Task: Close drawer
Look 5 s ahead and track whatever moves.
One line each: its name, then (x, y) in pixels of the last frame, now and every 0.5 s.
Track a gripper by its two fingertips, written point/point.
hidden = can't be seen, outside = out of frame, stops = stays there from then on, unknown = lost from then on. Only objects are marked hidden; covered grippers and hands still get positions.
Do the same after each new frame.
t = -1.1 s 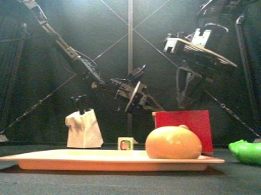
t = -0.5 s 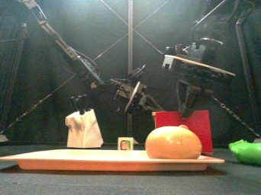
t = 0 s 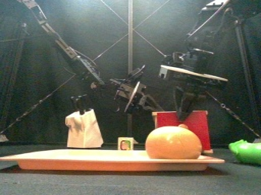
red drawer: (181, 132) (179, 132) (179, 132) (179, 133) (176, 132) stops
small wooden cabinet: (179, 131) (179, 131) (179, 131) (179, 131) (176, 131) stops
left gripper: (166, 113)/(163, 113) (165, 113)/(163, 113) (165, 113)/(163, 113) (165, 113)/(162, 113) (159, 112)/(157, 112) (146, 94)/(144, 95) (123, 70)/(122, 72) (111, 62)/(110, 63) (100, 57)/(99, 59) (91, 56)/(90, 58) (90, 62)/(89, 64)
right gripper: (180, 121)/(183, 121) (178, 122)/(181, 122) (178, 124)/(182, 124) (179, 125)/(182, 125) (176, 121)/(180, 120) (174, 111)/(177, 111) (171, 105)/(174, 104) (165, 96)/(168, 96) (165, 91)/(169, 90) (170, 90)/(173, 89) (172, 92)/(175, 91)

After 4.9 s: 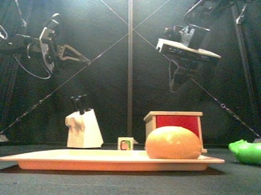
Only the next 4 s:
left gripper: (90, 62)/(89, 64) (90, 62)/(89, 64) (90, 62)/(89, 64) (93, 69)/(91, 71) (124, 78)/(122, 80) (146, 100)/(144, 102) (154, 111)/(151, 112) (155, 113)/(151, 114) (155, 113)/(151, 114)
right gripper: (172, 91)/(175, 91) (174, 95)/(177, 94) (177, 98)/(180, 97) (184, 104)/(188, 103) (190, 108)/(194, 107) (195, 111)/(200, 110) (189, 120)/(198, 119) (180, 125)/(192, 126) (173, 130)/(188, 131)

